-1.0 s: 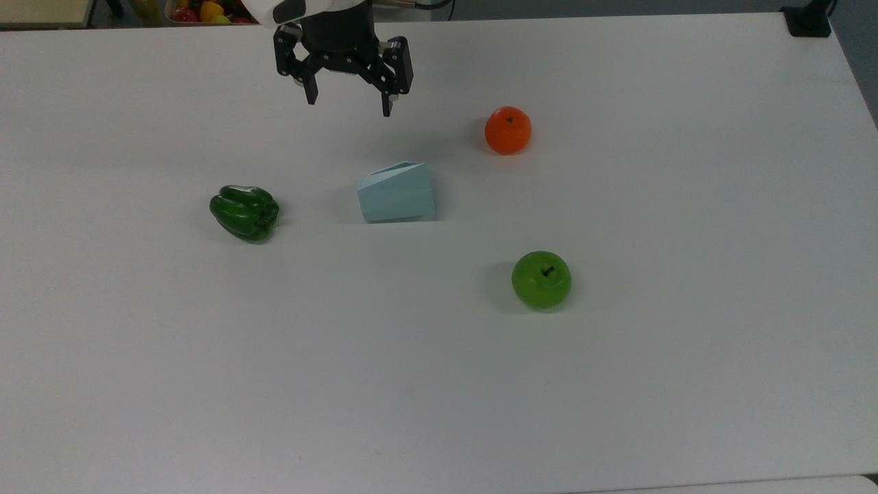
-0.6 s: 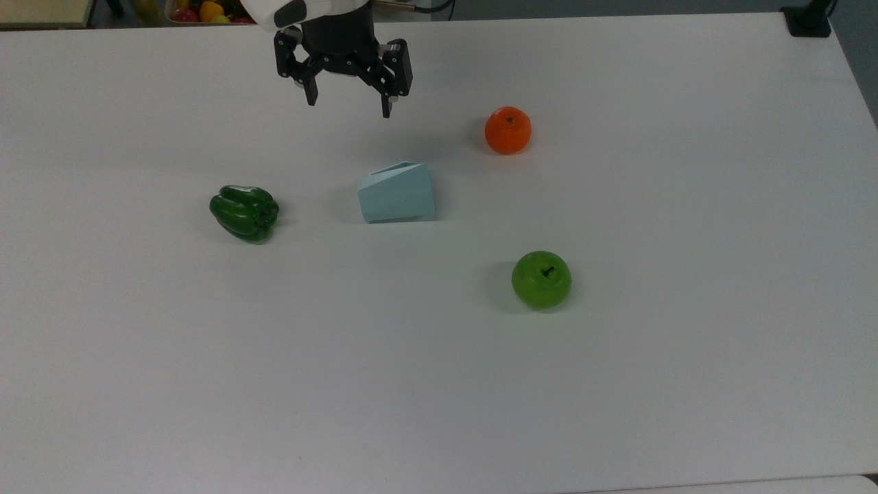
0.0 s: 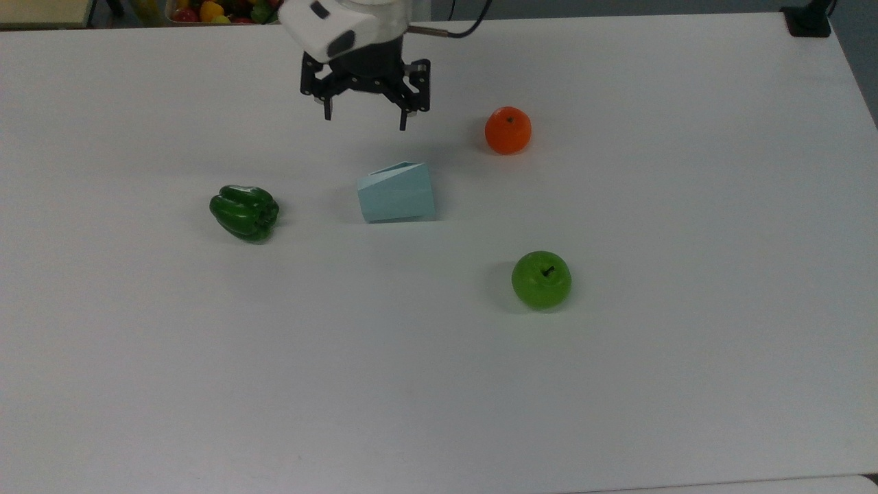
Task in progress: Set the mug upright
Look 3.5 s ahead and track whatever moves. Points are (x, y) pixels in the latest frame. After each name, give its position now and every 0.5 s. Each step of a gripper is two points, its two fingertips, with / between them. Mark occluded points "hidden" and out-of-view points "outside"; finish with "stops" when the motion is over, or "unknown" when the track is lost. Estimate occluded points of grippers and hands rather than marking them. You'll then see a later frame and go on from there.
light blue faceted mug: (398, 193) (398, 193) (398, 194) (405, 195) (424, 195) (418, 194) stops
gripper: (330, 114)/(397, 124) (380, 158)/(434, 171) (385, 183)/(427, 190) (385, 188)/(394, 190) (402, 192)/(406, 193) (381, 189)/(419, 194) (348, 171)/(410, 183) (310, 105)/(377, 121)

